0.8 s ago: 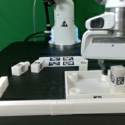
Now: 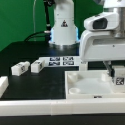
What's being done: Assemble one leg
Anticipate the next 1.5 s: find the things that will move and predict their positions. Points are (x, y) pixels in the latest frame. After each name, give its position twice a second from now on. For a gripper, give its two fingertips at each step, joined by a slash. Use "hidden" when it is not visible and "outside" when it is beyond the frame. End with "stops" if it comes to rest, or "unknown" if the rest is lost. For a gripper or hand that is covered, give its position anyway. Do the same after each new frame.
white square tabletop: (96, 85) (95, 84) (88, 83) (84, 83)
white table leg with tags: (119, 80) (118, 80) (108, 80) (103, 79)
gripper: (114, 76)/(124, 75) (113, 75)/(124, 76) (100, 73)/(109, 77) (93, 71)/(108, 78)

